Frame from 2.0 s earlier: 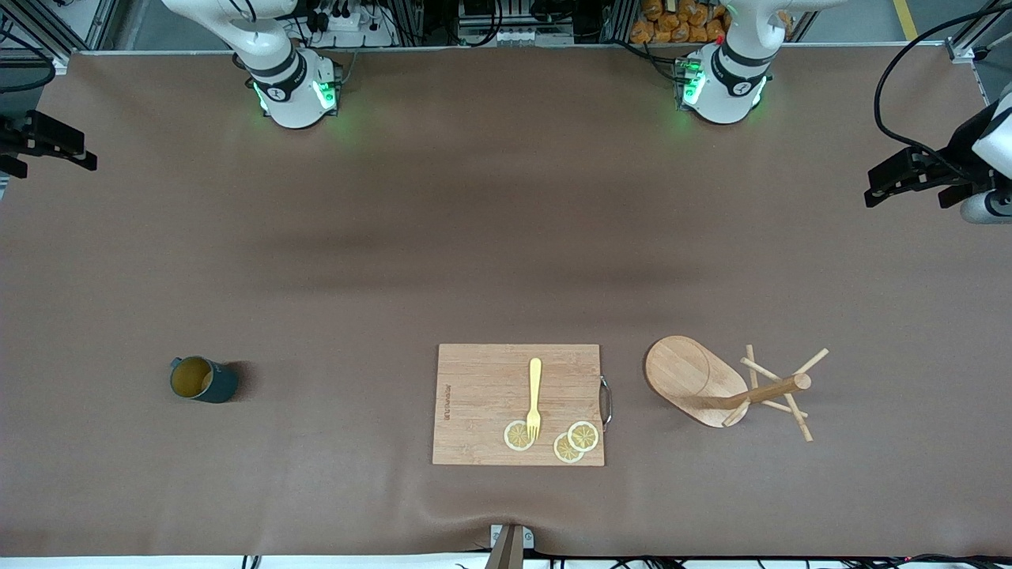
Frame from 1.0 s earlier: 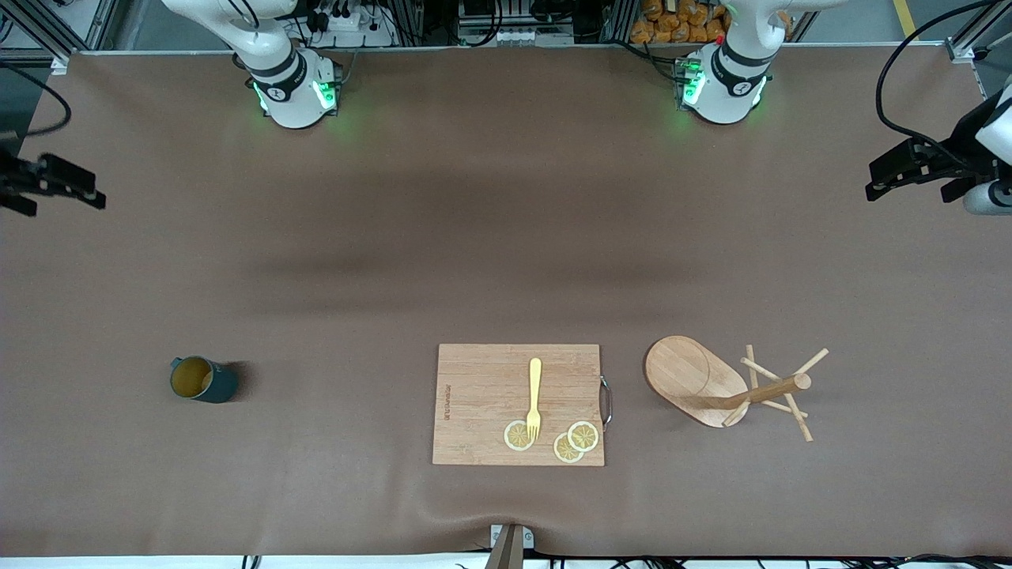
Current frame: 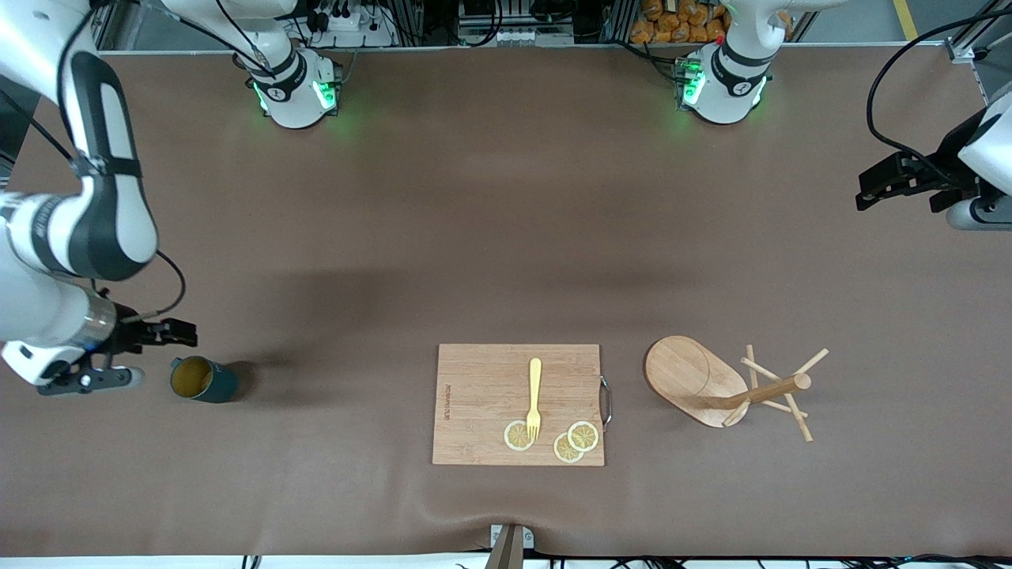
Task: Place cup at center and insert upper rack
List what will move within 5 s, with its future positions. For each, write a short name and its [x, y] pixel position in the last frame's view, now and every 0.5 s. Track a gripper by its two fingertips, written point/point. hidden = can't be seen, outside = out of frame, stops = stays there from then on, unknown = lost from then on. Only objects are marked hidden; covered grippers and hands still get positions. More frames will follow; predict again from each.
dark teal mug: [202, 379] [202, 379] [202, 379] [202, 379] [204, 379] [215, 379] [254, 378] [352, 348] [433, 308] [485, 274] [506, 261]
robot's right gripper: [137, 346]/[189, 339] [178, 376]/[226, 368] [182, 383]/[229, 374] [191, 379]/[235, 370] [214, 376]/[224, 374] [224, 375]/[226, 375] [264, 372]/[266, 372] [367, 343]/[369, 343] [449, 298]/[451, 298] [496, 265]/[498, 264] [519, 258]/[521, 257]

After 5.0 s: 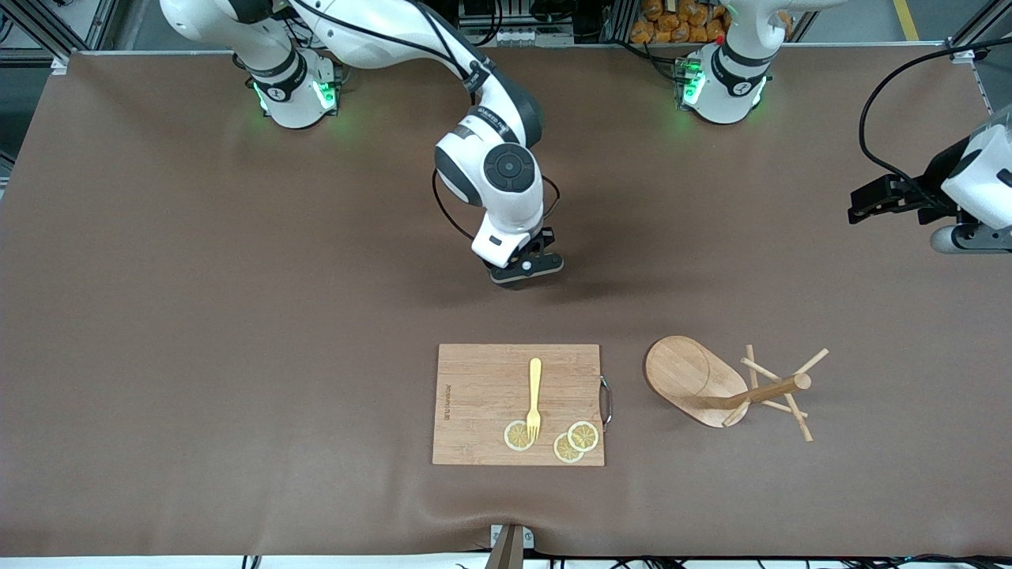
robot's left gripper: [851, 219]/[916, 219] [853, 219]/[917, 219] [851, 219]/[915, 219] [851, 219]/[915, 219] [848, 213]/[913, 214] [804, 161]/[874, 162] [673, 122]/[741, 120] [572, 149]/[634, 138] [472, 200]/[520, 185] [461, 231]/[502, 215] [466, 227]/[498, 206]
robot's right gripper: [519, 258]/[521, 257] [527, 247]/[529, 247] [529, 245]/[531, 245] [524, 249]/[534, 247] [514, 254]/[547, 247] [465, 250]/[515, 246] [252, 253]/[312, 253] [69, 262]/[137, 257] [10, 245]/[76, 242] stops

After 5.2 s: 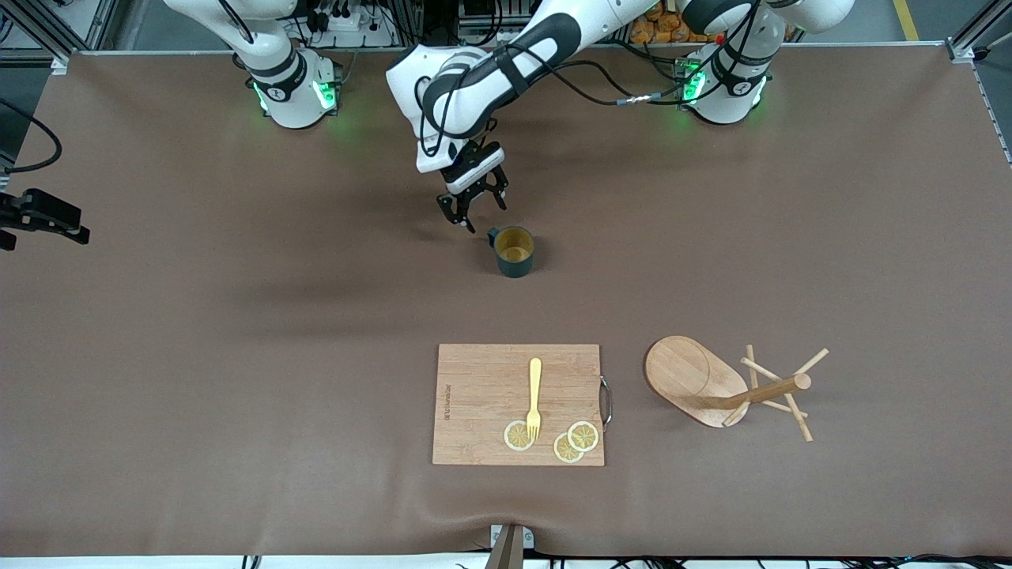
dark teal mug: [512, 251] [512, 251] [512, 251] [512, 251] [512, 251] [513, 251] [514, 251] [510, 251] [508, 250] [513, 247] [534, 243]
robot's left gripper: [472, 228]/[501, 206] [472, 240]/[495, 220] [479, 245]/[498, 226] [485, 249]/[501, 232] [488, 250]/[502, 235] [492, 248]/[500, 239] [493, 247]/[499, 241] [488, 248]/[494, 242] [480, 245]/[486, 239] [478, 241]/[484, 234] [491, 230]/[497, 222]

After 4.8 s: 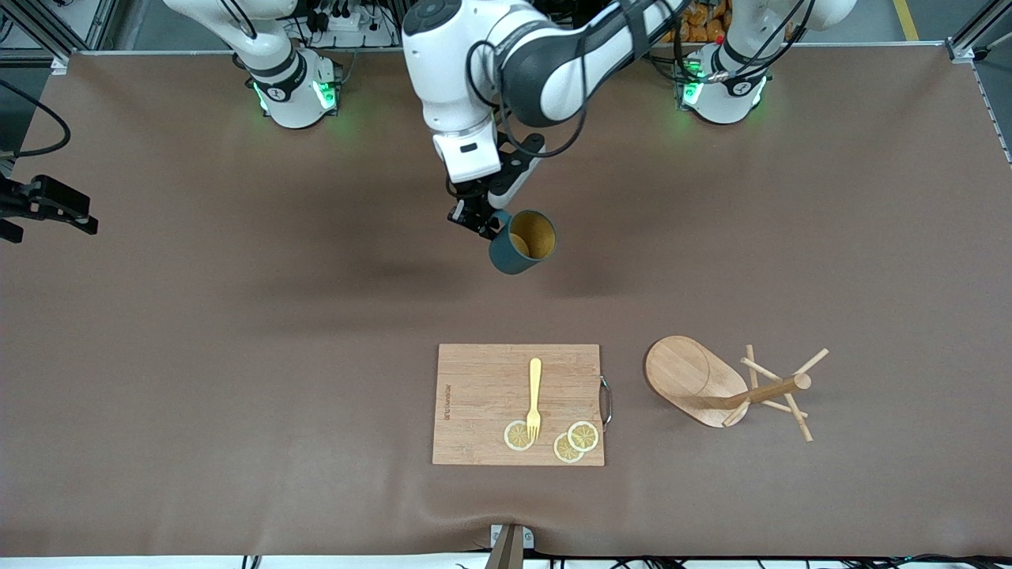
dark teal mug: [522, 242] [549, 245] [577, 260] [605, 275] [640, 297] [680, 325] [721, 349] [742, 357] [726, 364] stops
robot's left gripper: [485, 234]/[491, 226] [507, 233]/[513, 223] [537, 239]/[542, 228] [566, 258]/[569, 245] [616, 283]/[617, 269] [670, 315]/[668, 300] [722, 347]/[719, 330] [754, 355]/[751, 339] [733, 360]/[731, 345] [739, 351]/[737, 337] [738, 353]/[736, 339]
robot's right gripper: [22, 236]/[92, 228] [13, 204]/[84, 198] [15, 186]/[86, 184] [27, 185]/[95, 184] [20, 184]/[87, 185] stops

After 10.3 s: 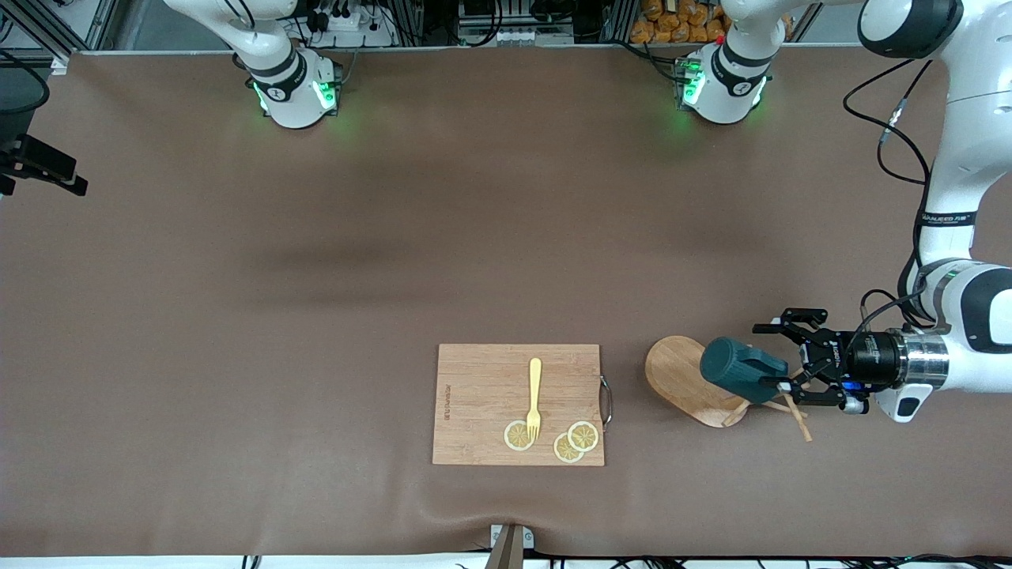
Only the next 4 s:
robot's left gripper: [759, 378]/[753, 331] [765, 378]/[759, 324] [789, 371]/[780, 315] [820, 350]/[808, 295] [839, 323]/[827, 270] [836, 279]/[837, 238] [777, 262]/[814, 233] [793, 243]/[851, 226] [822, 222]/[886, 210]

